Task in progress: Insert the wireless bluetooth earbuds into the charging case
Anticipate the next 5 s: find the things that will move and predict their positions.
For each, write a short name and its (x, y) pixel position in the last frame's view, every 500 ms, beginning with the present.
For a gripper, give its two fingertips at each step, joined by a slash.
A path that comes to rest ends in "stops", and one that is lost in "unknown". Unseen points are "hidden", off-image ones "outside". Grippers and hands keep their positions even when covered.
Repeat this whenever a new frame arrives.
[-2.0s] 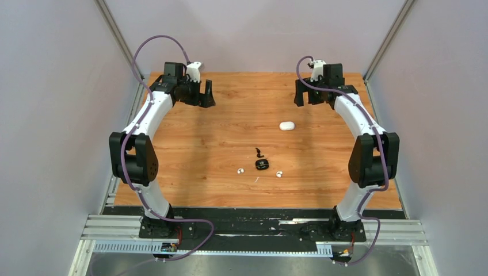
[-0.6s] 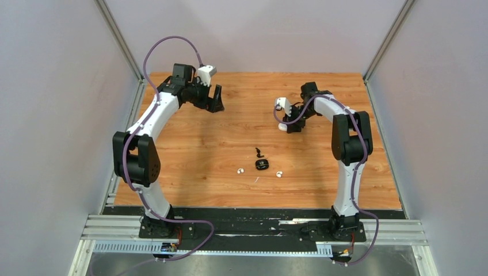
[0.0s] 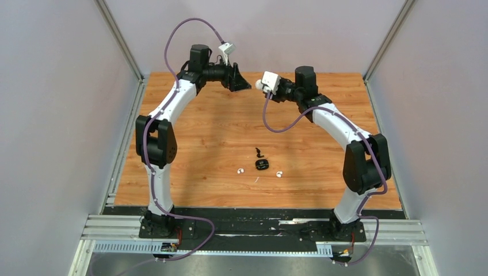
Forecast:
white charging case: (262, 85) (258, 81) (258, 79) (258, 80) (257, 85) (255, 85) (253, 84) (252, 80) (252, 78) stops
robot's left gripper: (243, 79)/(250, 86) (251, 80)/(255, 85) (258, 80)/(260, 84) (260, 78)/(261, 81) (254, 90)/(255, 94) (255, 84)/(256, 89) (254, 82)/(254, 88) (253, 80)/(253, 86) (251, 81)/(251, 86) (253, 77)/(253, 81) (254, 77)/(254, 81)
robot's right gripper: (265, 91)/(268, 83) (260, 86)/(264, 78) (259, 85)/(263, 77) (259, 86)/(263, 76) (277, 75)/(285, 58) (258, 96)/(260, 83) (258, 87)/(260, 77) (258, 84)/(261, 77) (259, 79)/(262, 74) (259, 75)/(261, 70) (258, 75)/(259, 72)

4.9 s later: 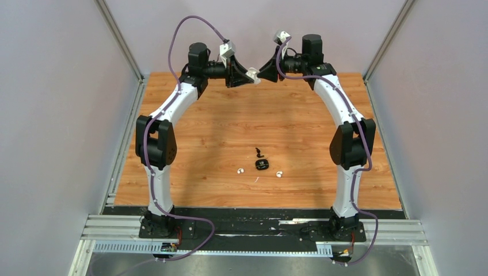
white charging case: (253, 75) (255, 79) (255, 93) (251, 95) stops
robot's left gripper: (254, 77)/(254, 81) (248, 75)/(253, 83) (243, 77)/(247, 81) (249, 88)/(253, 91) stops
robot's right gripper: (258, 75)/(260, 71) (260, 80)/(261, 79) (258, 88)/(258, 87) (254, 90)/(254, 89) (253, 90)/(253, 89) (253, 90)/(253, 89) (254, 89)/(254, 88) (262, 81)/(266, 71) (258, 93)/(264, 83) (255, 94)/(261, 84) (258, 91)/(264, 81)

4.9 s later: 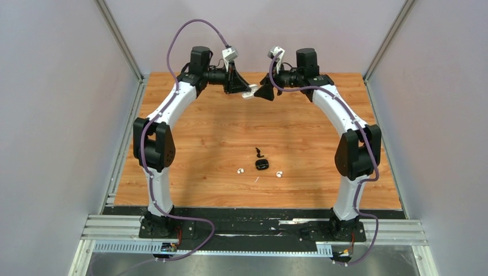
white charging case: (250, 91) (245, 98) (241, 100) (239, 102) (238, 103) stops
robot's left gripper: (250, 87)/(251, 89) (244, 95)/(245, 96) (240, 95)/(241, 96) (236, 101)/(238, 102) stops
robot's right gripper: (256, 93)/(261, 83) (277, 123)/(281, 115) (275, 160)/(273, 151) (276, 169)/(271, 159) (279, 176)/(273, 166) (279, 177)/(276, 171) (277, 171)/(274, 163) (277, 171)/(274, 163) (279, 177)/(276, 171) stops

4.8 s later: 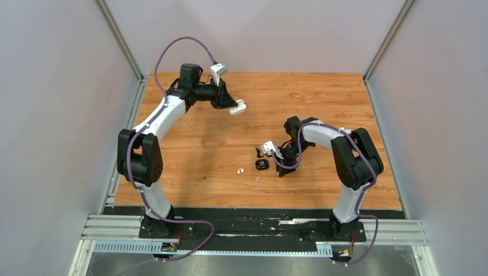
robot's right gripper: (280, 176)/(278, 171) (280, 174)/(278, 170) (279, 166)/(278, 161) (280, 165)/(279, 160) (282, 169)/(281, 164) (282, 170)/(281, 165) (284, 171)/(283, 167) (283, 169)/(282, 166) (281, 161)/(281, 158) stops

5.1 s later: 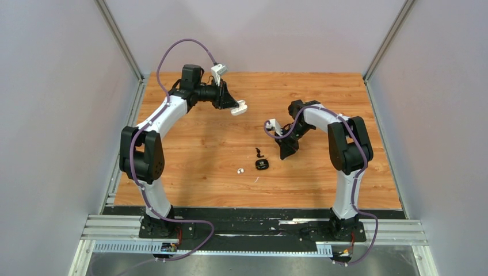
white charging case: (239, 108) (239, 108) (241, 103) (249, 106) (250, 107) (250, 106) (249, 106) (251, 105) (250, 108) stops
white earbud: hidden (281, 154) (269, 110) (254, 103) stops
robot's left gripper: (237, 103)/(238, 105) (237, 103)/(239, 104) (241, 98)/(242, 99) (249, 101)/(250, 103) (250, 102)/(251, 104) (251, 101)/(252, 103) (251, 100)/(252, 102) (252, 100)/(252, 102) (250, 103)/(251, 105) stops
robot's right gripper: (282, 158)/(282, 157) (282, 154)/(282, 152) (270, 110)/(270, 108) (256, 103)/(256, 101) (257, 104)/(257, 103) (256, 106)/(256, 105) (254, 109)/(254, 106) (259, 106)/(259, 100) (256, 103)/(257, 97) (255, 105)/(255, 99) (254, 106)/(255, 101)

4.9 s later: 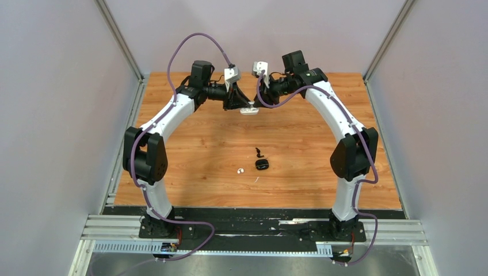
white charging case: (249, 108) (255, 113) (260, 118) (273, 123) (282, 124) stops
robot's left gripper: (250, 103)/(251, 106) (250, 102)/(250, 104) (231, 82)/(238, 91) (240, 147)/(243, 152) (236, 158)/(238, 164) (240, 161)/(242, 165) (243, 165)/(244, 169) (243, 167)/(244, 170) (244, 171)/(244, 172) (244, 173)/(245, 175) (243, 175)/(243, 176)
robot's right gripper: (254, 106)/(255, 101) (254, 104)/(254, 103) (263, 113)/(264, 112) (284, 125)/(284, 124) (289, 121)/(290, 120) stops

